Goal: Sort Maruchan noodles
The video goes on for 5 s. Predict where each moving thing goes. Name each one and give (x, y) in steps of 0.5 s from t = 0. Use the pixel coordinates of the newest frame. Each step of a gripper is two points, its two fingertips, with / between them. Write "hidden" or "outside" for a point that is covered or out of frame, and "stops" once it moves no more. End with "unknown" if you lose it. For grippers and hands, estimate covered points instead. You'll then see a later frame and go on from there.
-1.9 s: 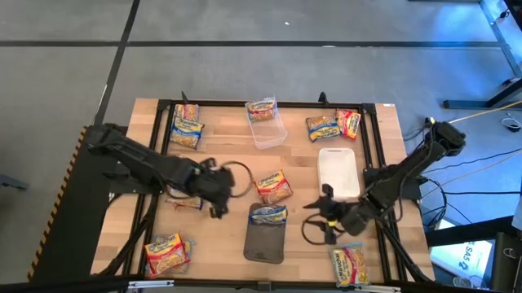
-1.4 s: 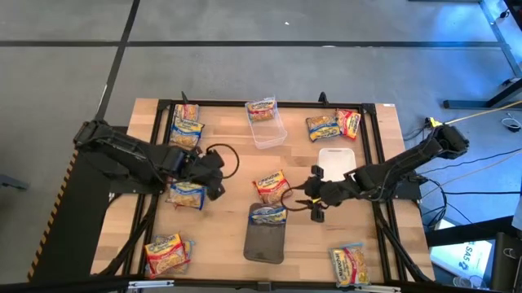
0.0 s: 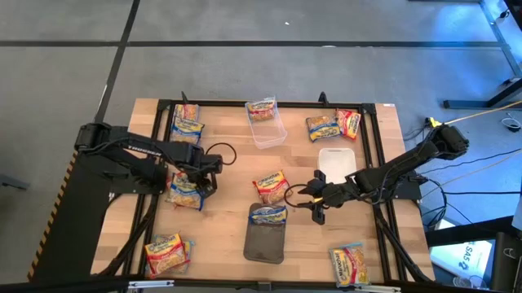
blue Maruchan noodle packet: (185, 194) (196, 184) (210, 174) (241, 168) (252, 168) (256, 168) (259, 169) (267, 177) (276, 186) (281, 189) (281, 187)
robot's left gripper: (201, 182)/(205, 189) (203, 184)/(203, 184) (223, 170)/(223, 170) (249, 160)/(249, 160) (261, 160)/(261, 160) (263, 162)/(263, 162) (264, 160)/(266, 165) (269, 155)/(272, 166) (278, 181)/(276, 195) (278, 185)/(276, 199) (278, 185)/(278, 192)
robot's right gripper: (297, 204)/(298, 194) (297, 203)/(298, 193) (292, 205)/(293, 195) (275, 187)/(280, 173) (259, 179)/(266, 165) (254, 176)/(261, 164) (256, 173)/(258, 169) (272, 182)/(274, 177) (289, 198)/(289, 193) (286, 195)/(286, 189) (285, 191)/(286, 183)

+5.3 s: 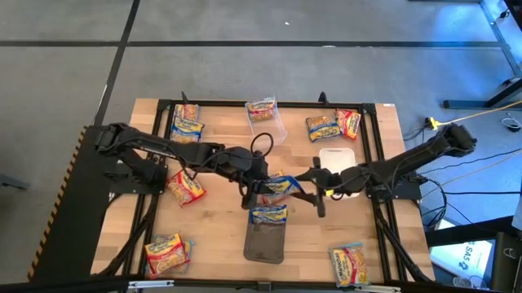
blue Maruchan noodle packet: (281, 186) (274, 217) (270, 231) (267, 224) stops
robot's left gripper: (275, 186)/(274, 193) (262, 222)/(260, 229) (263, 228)/(262, 235) (259, 222)/(259, 229) (256, 220)/(256, 227) (252, 220)/(251, 227) (254, 219)/(253, 226) (254, 218)/(253, 225) (254, 218)/(253, 225) (256, 219)/(255, 225) (259, 218)/(258, 225)
robot's right gripper: (292, 195)/(292, 182) (306, 216)/(304, 201) (304, 217)/(305, 203) (303, 216)/(305, 203) (304, 216)/(305, 202) (302, 218)/(304, 204) (301, 218)/(303, 204) (289, 245)/(287, 234) (274, 234)/(274, 233) (271, 232)/(271, 232) (287, 240)/(287, 240)

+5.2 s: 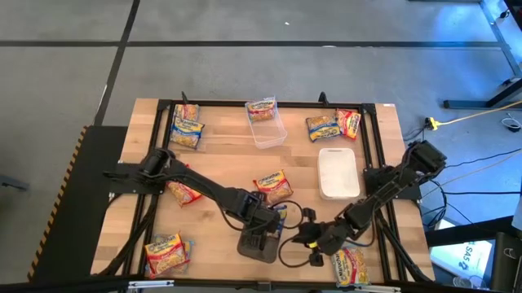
robot's left gripper: (262, 220)/(260, 227) (264, 217)/(264, 226) (264, 212)/(265, 222) (249, 208)/(248, 219) (234, 185)/(236, 195) (230, 153)/(235, 162) (207, 115)/(212, 123) (190, 117)/(193, 125) (189, 122)/(192, 129) (191, 129)/(191, 130) (198, 129)/(198, 129)
robot's right gripper: (291, 241)/(291, 240) (291, 238)/(291, 238) (293, 245)/(292, 234) (297, 237)/(297, 226) (296, 213)/(296, 203) (294, 190)/(295, 180) (303, 203)/(305, 194) (300, 202)/(302, 193) stops

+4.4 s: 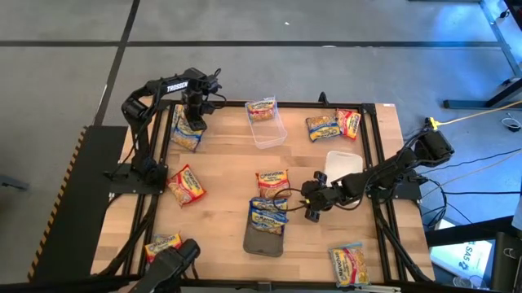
blue Maruchan noodle packet: (188, 135) (193, 133) (204, 135) (214, 155) (227, 164) (240, 173) (248, 177) (252, 175) (263, 174) (279, 178) (291, 181)
robot's left gripper: (191, 127)/(192, 130) (196, 130)/(196, 130) (207, 133)/(207, 133) (211, 152)/(211, 152) (229, 172)/(229, 172) (239, 174)/(239, 174) (245, 174)/(245, 174) (249, 171)/(249, 175) (254, 157)/(255, 168) (255, 177)/(255, 188) (265, 183)/(264, 197)
robot's right gripper: (299, 201)/(302, 192) (298, 202)/(300, 193) (301, 198)/(303, 188) (294, 202)/(296, 192) (276, 201)/(279, 190) (256, 192)/(261, 174) (252, 186)/(256, 170) (253, 182)/(254, 176) (269, 181)/(269, 178) (299, 184)/(299, 182) (293, 194)/(293, 191)

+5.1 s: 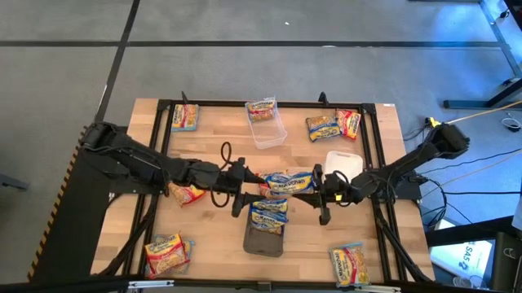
blue Maruchan noodle packet: (290, 182) (279, 182) (275, 182) (273, 189) (271, 197) (269, 202) (268, 201) (268, 200) (265, 209) (262, 223) (262, 227)
robot's left gripper: (267, 183)/(267, 198) (274, 183)/(274, 199) (274, 187)/(274, 196) (271, 192)/(271, 197) (262, 207)/(261, 212) (262, 206)/(261, 211) (262, 205)/(262, 210) (262, 203)/(262, 209) (244, 206)/(242, 214) (235, 215)/(235, 223) (235, 217)/(235, 226)
robot's right gripper: (292, 193)/(292, 190) (279, 193)/(279, 190) (278, 192)/(278, 189) (285, 202)/(284, 187) (296, 199)/(294, 181) (270, 206)/(270, 187) (267, 212)/(267, 194) (267, 206)/(267, 201) (269, 214)/(269, 210) (264, 233)/(264, 229) (265, 232)/(265, 228)

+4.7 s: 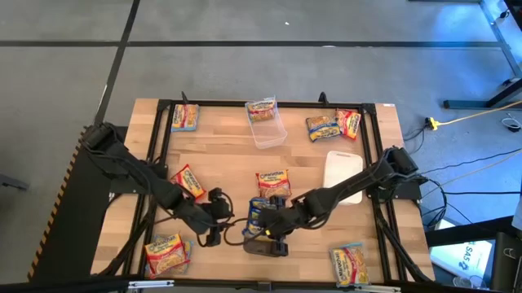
robot's left gripper: (235, 217)/(235, 225) (235, 217)/(235, 225) (237, 217)/(237, 225) (238, 216)/(238, 225) (239, 215)/(239, 223) (241, 212)/(241, 220) (248, 194)/(248, 202) (246, 187)/(247, 194) stops
robot's right gripper: (263, 233)/(263, 229) (267, 232)/(267, 228) (264, 231)/(264, 227) (258, 229)/(260, 217) (258, 227)/(259, 214) (276, 211)/(276, 197) (296, 160)/(300, 150) (323, 128)/(331, 122) (330, 129)/(339, 126) (325, 128)/(330, 127) (325, 128)/(326, 128)

